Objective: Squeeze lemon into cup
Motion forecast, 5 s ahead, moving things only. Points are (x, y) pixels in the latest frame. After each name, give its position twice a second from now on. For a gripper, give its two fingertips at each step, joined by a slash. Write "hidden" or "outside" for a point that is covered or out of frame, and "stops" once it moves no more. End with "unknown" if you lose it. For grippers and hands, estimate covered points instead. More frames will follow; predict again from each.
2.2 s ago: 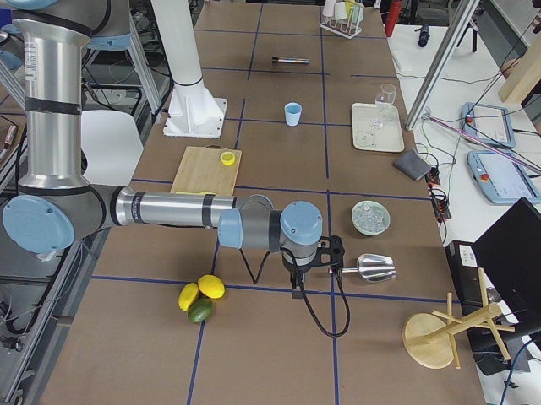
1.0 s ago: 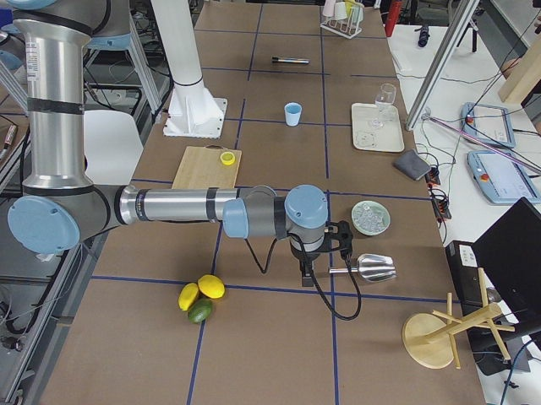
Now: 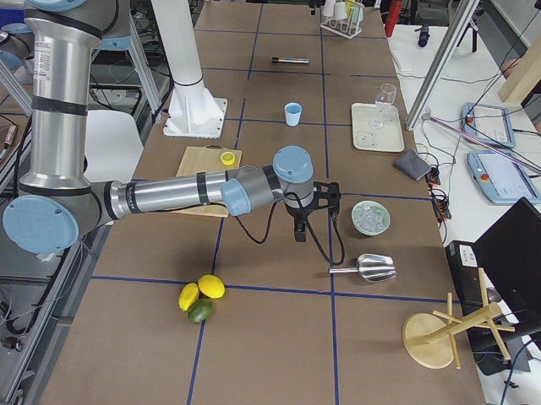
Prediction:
robot's left gripper: (317, 14)/(312, 21) (316, 23)/(312, 29) (316, 28)/(315, 35) stops
robot's right gripper: (300, 200)/(299, 226) (284, 170)/(280, 192) (264, 151)/(258, 170) (242, 143)/(238, 160) (236, 148)/(232, 165) (229, 150)/(226, 166) (227, 151)/(223, 167) (227, 151)/(224, 166) (229, 151)/(226, 167) stops

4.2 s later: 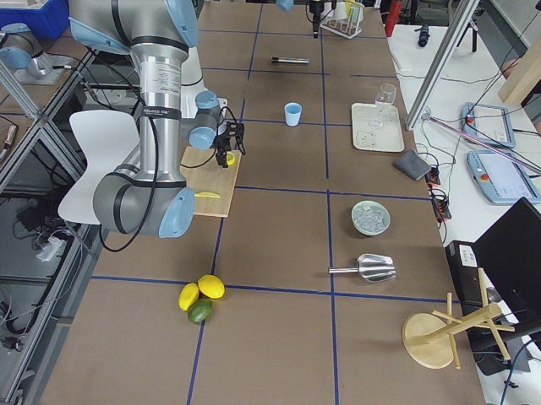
yellow lemon slice: (227, 156) (228, 156) (229, 157) (231, 155) (234, 150) (237, 146) (251, 132) (270, 114) (289, 97) (294, 98) (296, 100)
yellow lemon slice: (227, 158) (228, 158) (228, 158) (230, 156) (233, 152) (236, 147) hidden hidden hidden hidden hidden
robot's right gripper: (229, 152)/(226, 167) (229, 153)/(226, 167) (229, 155)/(227, 166) (230, 153)/(228, 164) (232, 151)/(230, 159) (238, 145)/(236, 154) (250, 122)/(247, 130) (275, 100)/(273, 108) (289, 97)/(287, 104) (295, 98)/(293, 104) (296, 101)/(294, 107)

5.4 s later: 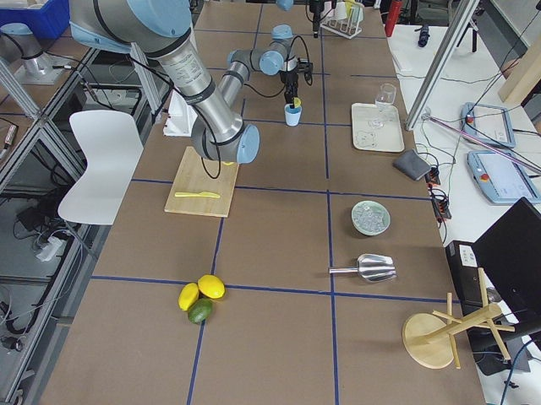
steel muddler with black tip: (291, 60) (291, 60) (291, 60) (291, 60) (291, 60) (291, 60) (291, 60) (291, 59) (297, 54) (311, 47) (326, 41)
robot's left gripper: (317, 31)/(316, 38) (317, 31)/(316, 38) (314, 36)/(313, 44) (305, 48)/(303, 56) (299, 54)/(298, 62) (298, 55)/(297, 64) (298, 56)/(297, 64) (298, 61)/(297, 63) (302, 56)/(301, 58) (321, 44)/(320, 47) (337, 38)/(336, 41)
robot's right gripper: (295, 101)/(292, 108) (295, 97)/(291, 109) (303, 99)/(300, 112) (315, 115)/(316, 131) (325, 133)/(329, 151) (328, 141)/(332, 161) (329, 141)/(333, 161) (329, 141)/(333, 161) (328, 150)/(332, 170) (318, 184)/(323, 207) (307, 215)/(310, 242)

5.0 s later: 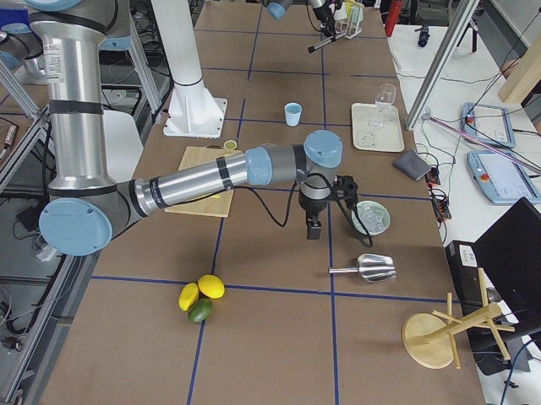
steel muddler with black tip: (326, 41) (333, 38) (325, 38) (314, 40) (304, 43) (295, 54) (287, 65) (292, 69) (296, 73) (300, 77) (301, 82)
robot's left gripper: (337, 38)/(336, 41) (343, 31)/(341, 34) (343, 23)/(341, 25) (333, 24)/(331, 26) (309, 33)/(307, 34) (294, 47)/(292, 49) (291, 56)/(290, 59) (296, 61)/(294, 64) (303, 64)/(301, 67) (305, 68)/(303, 71) (305, 73)/(304, 76)
robot's right gripper: (307, 215)/(310, 242) (310, 246)/(312, 277) (315, 249)/(319, 279) (316, 248)/(319, 278) stops

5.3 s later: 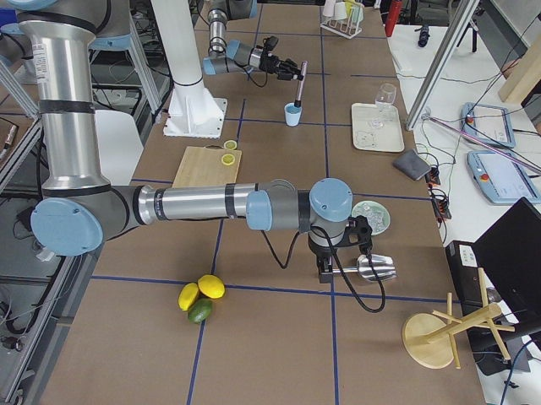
steel muddler with black tip: (301, 84) (300, 89) (300, 91) (300, 93) (299, 96) (298, 97) (298, 97) (298, 95) (297, 74) (297, 58) (300, 49)
robot's left gripper: (305, 76)/(303, 79) (305, 80)/(303, 83) (305, 83)/(303, 87) (305, 84)/(303, 88) (304, 86)/(302, 89) (303, 87)/(301, 91) (303, 89)/(301, 92) (303, 86)/(301, 90) (301, 71)/(299, 74) (301, 45)/(297, 48) (305, 42)/(300, 46)

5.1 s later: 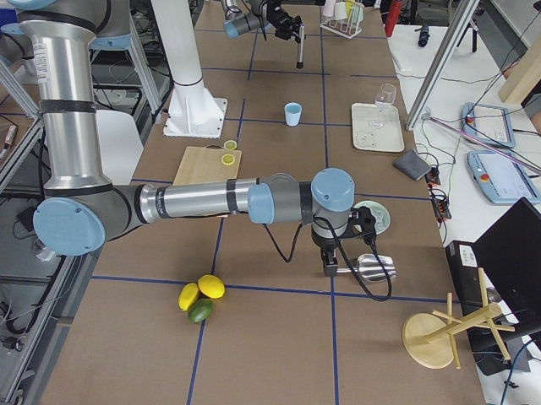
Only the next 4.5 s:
steel muddler with black tip: (301, 46) (299, 40) (297, 34) (292, 41) (286, 48) (285, 52) (287, 53) (289, 54) stops
robot's left gripper: (305, 40)/(300, 43) (301, 32)/(297, 35) (303, 31)/(299, 33) (296, 37)/(293, 38) (292, 49)/(290, 51) (295, 54)/(294, 57) (298, 53)/(297, 56) (297, 55)/(296, 58) stops
robot's right gripper: (323, 240)/(327, 270) (320, 236)/(325, 266) (317, 235)/(321, 265) (317, 229)/(321, 259) (307, 235)/(311, 265) (300, 241)/(302, 272) (302, 240)/(304, 270) stops

